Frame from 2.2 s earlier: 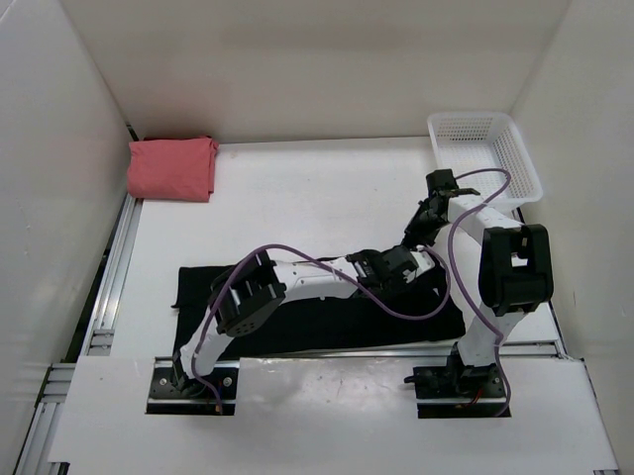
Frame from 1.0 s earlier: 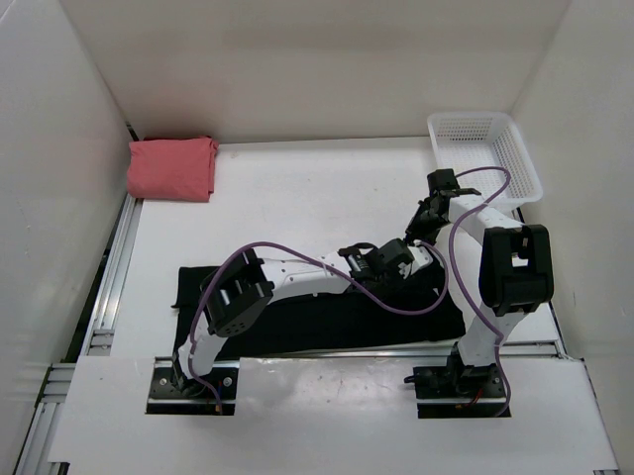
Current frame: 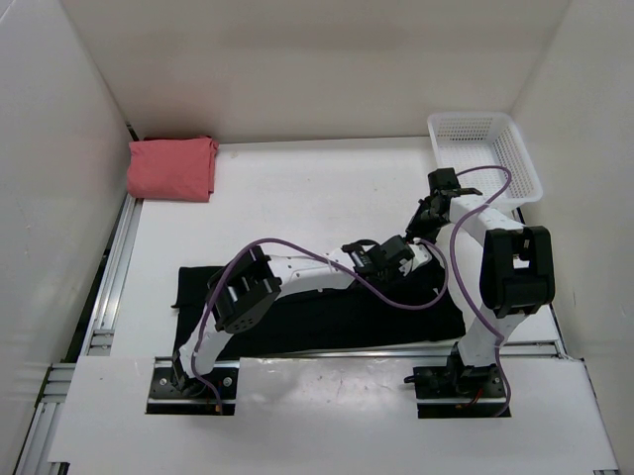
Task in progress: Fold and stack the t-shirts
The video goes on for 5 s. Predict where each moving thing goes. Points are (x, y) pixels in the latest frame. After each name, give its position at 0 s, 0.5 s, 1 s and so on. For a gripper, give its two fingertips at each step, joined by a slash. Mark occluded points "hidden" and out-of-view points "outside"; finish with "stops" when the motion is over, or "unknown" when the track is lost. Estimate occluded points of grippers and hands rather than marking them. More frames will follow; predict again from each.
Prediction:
robot's left gripper: (381, 283)/(383, 287) (378, 277)/(385, 288) (383, 276)/(389, 284) (382, 281)/(386, 287) (380, 283)/(384, 289) (383, 279)/(386, 283) (385, 282)/(385, 283) (372, 270)/(372, 270) (385, 279)/(389, 284) (383, 282)/(386, 287) (383, 283)/(386, 288)

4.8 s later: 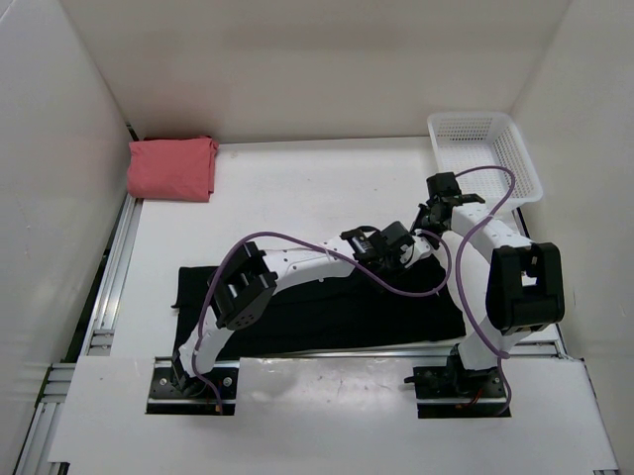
robot's left gripper: (383, 282)/(386, 287) (382, 285)/(385, 289) (383, 289)/(383, 289) (384, 286)/(384, 286) (378, 289)/(378, 289) (351, 315)/(351, 315) (350, 330)/(350, 330) (351, 311)/(351, 311) (348, 287)/(348, 287) (341, 275)/(346, 279) (275, 251)/(294, 263)
robot's right gripper: (408, 248)/(408, 248) (407, 247)/(407, 247) (407, 247)/(407, 247) (407, 248)/(407, 248) (412, 259)/(412, 259) (417, 323)/(417, 323) (414, 330)/(414, 330) (408, 303)/(408, 303) (409, 285)/(409, 286) (406, 269)/(423, 276) (418, 279)/(448, 294)

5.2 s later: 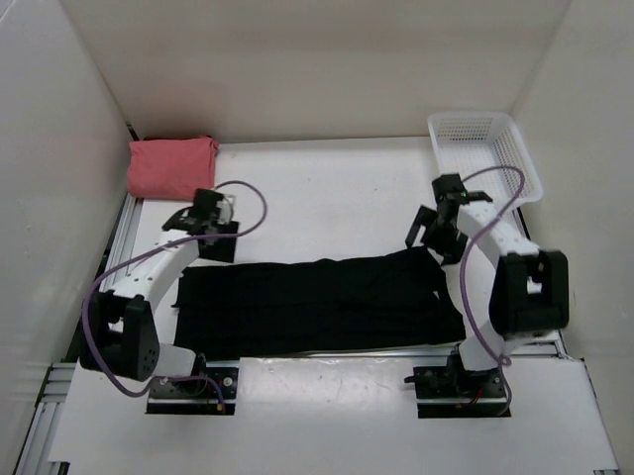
black t-shirt: (320, 305) (318, 306) (295, 277) (290, 261) (291, 261) (292, 256) (292, 249) (292, 241) stops
white plastic basket: (483, 161) (483, 161) (483, 161) (483, 161) (483, 161) (481, 164) (476, 168) (474, 174) (481, 180) (484, 181) (487, 183)
robot's left gripper: (208, 256)/(231, 260) (169, 276)/(192, 273) (153, 288)/(176, 282) (151, 289)/(174, 282) (155, 287)/(178, 280) (152, 286)/(176, 279) (175, 287)/(199, 284) (184, 291)/(207, 288) (187, 292)/(210, 289) (188, 296)/(212, 293) (206, 304)/(230, 306)
robot's right gripper: (410, 251)/(440, 265) (403, 257)/(420, 264) (374, 205)/(375, 205) (339, 156)/(364, 167) (392, 214)/(407, 229) (393, 202)/(394, 203) (364, 161)/(369, 166) (379, 172)/(395, 185) (376, 197)/(397, 208) (374, 182)/(377, 186) (353, 150)/(362, 166)

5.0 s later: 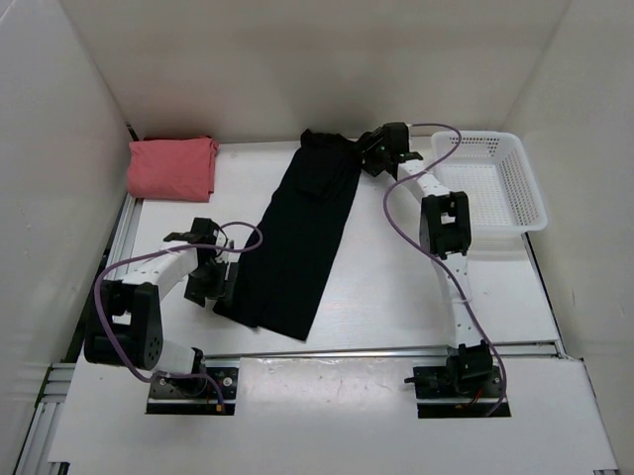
black t-shirt: (295, 238) (296, 237) (296, 237) (299, 238) (329, 242) stops
robot's left gripper: (206, 304)/(230, 306) (194, 291)/(220, 291) (180, 287)/(207, 285) (183, 287)/(210, 287) (249, 297)/(268, 317) (271, 319)/(284, 341) (275, 289)/(291, 307) (274, 318)/(284, 334) (277, 326)/(286, 344) (271, 309)/(282, 321) (261, 316)/(274, 329)
robot's right gripper: (353, 150)/(363, 166) (326, 234)/(352, 247) (298, 316)/(317, 323) (310, 328)/(310, 328) (365, 330)/(365, 330) (369, 336)/(369, 336) (371, 335)/(371, 335) (370, 336)/(370, 336) (364, 337)/(364, 337) (360, 336)/(360, 336) (358, 337)/(358, 337)

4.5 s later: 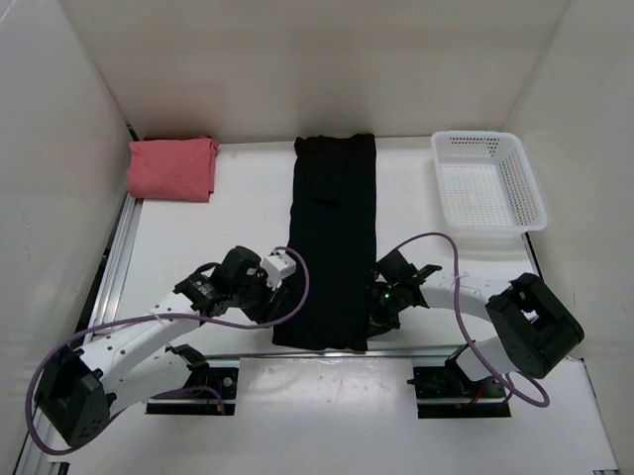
black t-shirt: (330, 245) (328, 245) (328, 245) (328, 245) (328, 245) (328, 245) (329, 242) (334, 212) (334, 208) (334, 204) (334, 201)
robot's left gripper: (271, 308)/(282, 319) (263, 311)/(276, 324) (263, 318)/(273, 327) (270, 320)/(283, 335) (263, 315)/(279, 329) (282, 327)/(284, 329) (285, 329)/(285, 329) (296, 235)/(296, 235) (295, 212)/(295, 212) (280, 209)/(300, 210) (282, 246)/(303, 249)
robot's right gripper: (360, 336)/(360, 336) (359, 337)/(359, 337) (355, 338)/(355, 338) (356, 338)/(356, 338) (358, 338)/(358, 338) (350, 336)/(361, 339) (361, 343)/(361, 343) (369, 258)/(369, 258) (372, 217)/(372, 217) (365, 199)/(378, 205) (366, 248)/(383, 256)

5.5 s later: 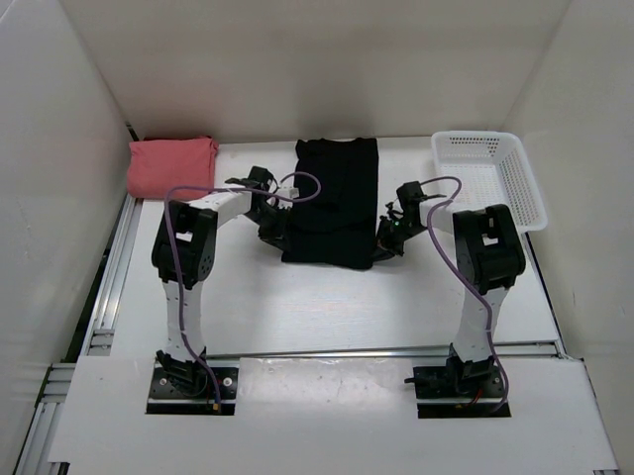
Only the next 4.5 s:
black t-shirt: (334, 204) (325, 260) (325, 267) (325, 268) (325, 268) (325, 268) (325, 267) (325, 266) (325, 266) (321, 256)
robot's left gripper: (291, 252)/(291, 252) (283, 314)/(297, 323) (269, 284)/(287, 297) (281, 293)/(300, 304) (299, 300)/(299, 300) (285, 280)/(285, 280) (277, 266)/(283, 265) (258, 252)/(273, 249) (254, 263)/(271, 262) (287, 308)/(303, 322)
robot's right gripper: (366, 261)/(366, 261) (380, 306)/(382, 306) (374, 273)/(387, 277) (368, 276)/(380, 281) (369, 276)/(370, 277) (362, 264)/(362, 264) (361, 238)/(366, 243) (351, 254)/(351, 254) (328, 275)/(328, 275) (323, 259)/(329, 260)

